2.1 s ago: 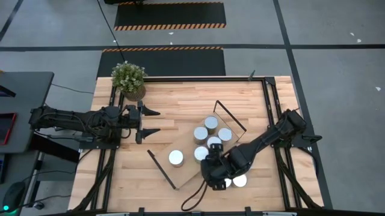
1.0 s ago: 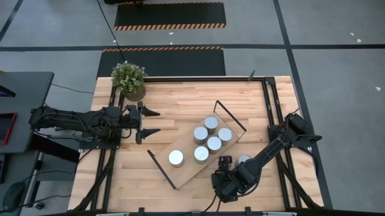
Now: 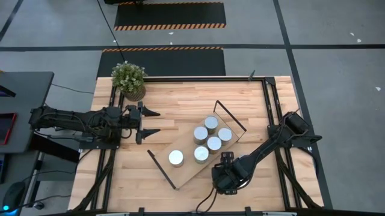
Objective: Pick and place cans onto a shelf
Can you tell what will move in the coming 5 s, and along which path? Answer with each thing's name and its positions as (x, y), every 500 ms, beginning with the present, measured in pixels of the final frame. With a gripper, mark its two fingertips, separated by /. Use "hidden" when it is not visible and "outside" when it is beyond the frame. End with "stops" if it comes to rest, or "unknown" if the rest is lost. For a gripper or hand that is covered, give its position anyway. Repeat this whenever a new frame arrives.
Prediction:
teal can: hidden (203, 179) (192, 157) hidden hidden hidden (188, 143) stops
robot's right gripper: (224, 181)/(223, 166) (211, 187)/(207, 171) (194, 155)/(192, 139) (187, 145)/(184, 131) (191, 151)/(187, 138) (190, 150)/(185, 135) (197, 157)/(192, 141) (205, 166)/(200, 152) (207, 159)/(203, 146) (212, 160)/(210, 145) (237, 160)/(243, 145)

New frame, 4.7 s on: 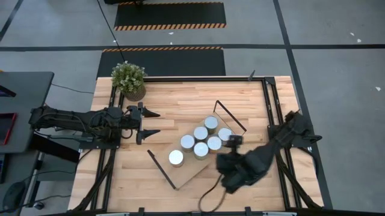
teal can: hidden (244, 163) (244, 163) hidden hidden hidden (218, 164) (208, 171) (195, 173) hidden hidden
robot's right gripper: (222, 162)/(224, 145) (245, 160)/(252, 147) (255, 169)/(259, 156) (243, 167)/(247, 153) (233, 164)/(237, 150) (234, 163)/(237, 151) (224, 166)/(226, 152) (210, 178)/(210, 163) (196, 183)/(194, 167) (192, 176)/(190, 161) (192, 175)/(188, 159)

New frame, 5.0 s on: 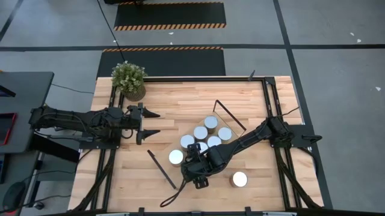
silver-topped can: (176, 158) (176, 158) (176, 158) (174, 160) (172, 161) (170, 163) stops
robot's right gripper: (192, 175)/(188, 159) (189, 170)/(185, 154) (182, 170)/(178, 153) (181, 150)/(180, 134) (182, 152)/(180, 136) (177, 157)/(174, 141) (180, 165)/(175, 149) (185, 165)/(180, 150) (192, 175)/(186, 158) (218, 183)/(216, 167) (228, 187)/(228, 170)

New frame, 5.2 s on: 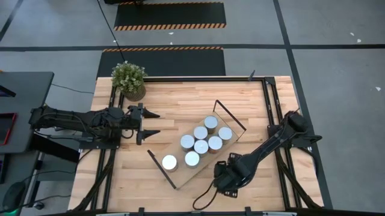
orange can: hidden (238, 179) hidden hidden (186, 148) (175, 138) (171, 142) (172, 146) (174, 150) (172, 149) (172, 147)
robot's right gripper: (228, 186)/(230, 170) (234, 187)/(238, 172) (238, 187)/(240, 173) (213, 180)/(212, 163) (191, 154)/(189, 138) (179, 148)/(176, 133) (176, 150)/(172, 135) (178, 153)/(174, 138) (180, 158)/(176, 143) (174, 152)/(171, 138) (175, 154)/(172, 140)

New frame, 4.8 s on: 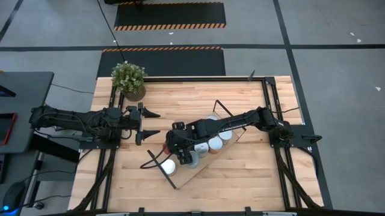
robot's right gripper: (175, 153)/(173, 140) (178, 155)/(174, 141) (181, 156)/(176, 142) (181, 156)/(176, 142) (180, 153)/(175, 138) (191, 171)/(184, 157) (195, 172)/(189, 157) (196, 173)/(190, 159) (195, 166)/(189, 153) (191, 163)/(186, 150) (203, 159)/(199, 144)

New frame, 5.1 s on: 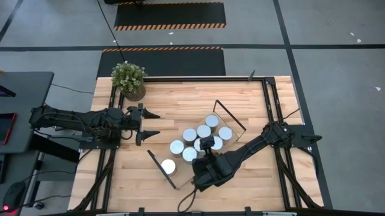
robot's right gripper: (205, 160)/(202, 145) (219, 153)/(220, 138) (219, 148)/(221, 134) (218, 146)/(221, 132) (229, 144)/(232, 130) (234, 143)/(236, 130) (234, 138)/(237, 126) (231, 134)/(235, 122) (229, 133)/(233, 121) (227, 133)/(232, 121) (221, 142)/(224, 129)

